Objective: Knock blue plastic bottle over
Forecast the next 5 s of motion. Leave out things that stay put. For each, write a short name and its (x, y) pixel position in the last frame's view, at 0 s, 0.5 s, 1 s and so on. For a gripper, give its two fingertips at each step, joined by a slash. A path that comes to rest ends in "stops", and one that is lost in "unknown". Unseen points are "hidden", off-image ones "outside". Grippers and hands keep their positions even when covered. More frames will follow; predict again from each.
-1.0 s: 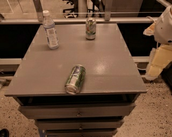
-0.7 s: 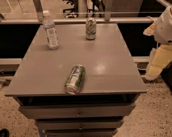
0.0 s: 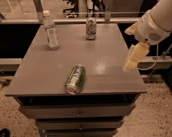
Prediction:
clear plastic bottle with blue and white label: (51, 32) (51, 32) (51, 32) (51, 32) (51, 32) (51, 32) (51, 32) (51, 32) (50, 32) (51, 29) (56, 24)
robot gripper: (126, 70)/(126, 32) (102, 59)/(107, 26) (89, 54)/(97, 23) (81, 52)/(90, 23) (69, 50)/(81, 23) (57, 48)/(72, 23) (46, 44)/(62, 22) (41, 41)/(55, 22) (38, 37)/(48, 25) (42, 32)/(46, 27) (48, 26)/(52, 21)

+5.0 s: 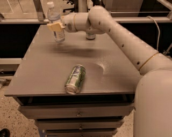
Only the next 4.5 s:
clear plastic bottle with blue and white label: (56, 24) (67, 20) (77, 25) (78, 35) (77, 43) (75, 45) (74, 48) (74, 49) stops
robot gripper: (48, 26)/(52, 21) (60, 23)/(63, 18) (70, 30)/(73, 24) (72, 40)/(75, 34) (72, 49)/(74, 41) (72, 53)/(74, 41) (72, 57)/(73, 41) (72, 60)/(74, 41) (74, 60)/(77, 40) (80, 55)/(83, 35)

